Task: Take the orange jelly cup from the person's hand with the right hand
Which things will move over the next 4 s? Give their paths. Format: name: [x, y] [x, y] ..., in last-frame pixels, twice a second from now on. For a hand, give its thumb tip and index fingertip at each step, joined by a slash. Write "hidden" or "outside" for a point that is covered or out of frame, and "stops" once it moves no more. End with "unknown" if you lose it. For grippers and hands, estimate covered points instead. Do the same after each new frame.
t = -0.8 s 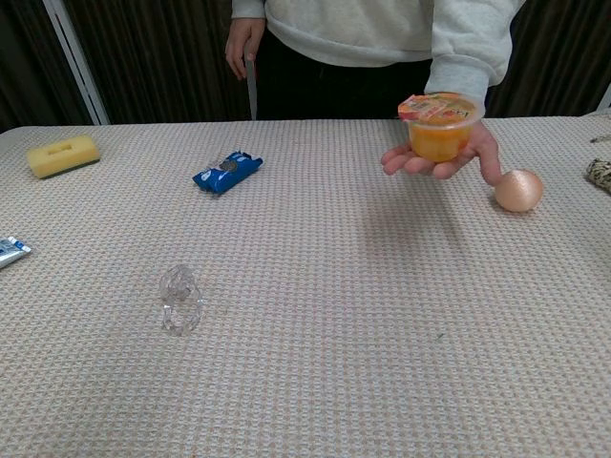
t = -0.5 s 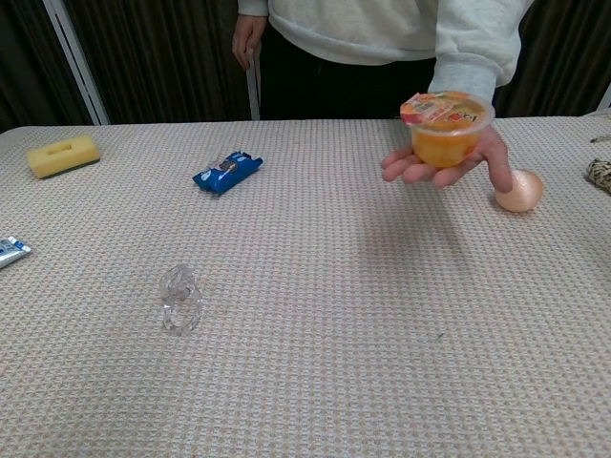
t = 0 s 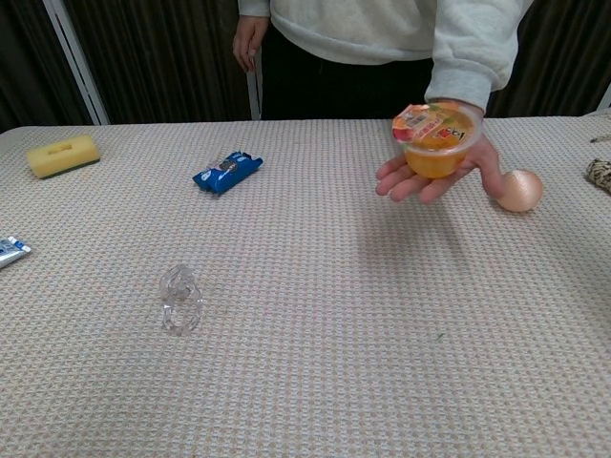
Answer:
orange jelly cup: [436, 139] [447, 141] [446, 146] [443, 142] [454, 113] [546, 149] [603, 212] [606, 259] [608, 287]
robot right hand: outside [508, 162]/[479, 82] [462, 165]/[442, 96] [444, 164]/[429, 104] [452, 139]/[439, 77] [550, 175]/[530, 111] outside outside outside
human hand on the right: [496, 196]/[424, 199] [502, 202]/[433, 199] [501, 208]/[431, 208] [495, 213]/[425, 208] [494, 214]/[415, 209] [491, 212]/[406, 213] [488, 210]/[403, 212] [487, 206]/[402, 209] [487, 204]/[402, 207]

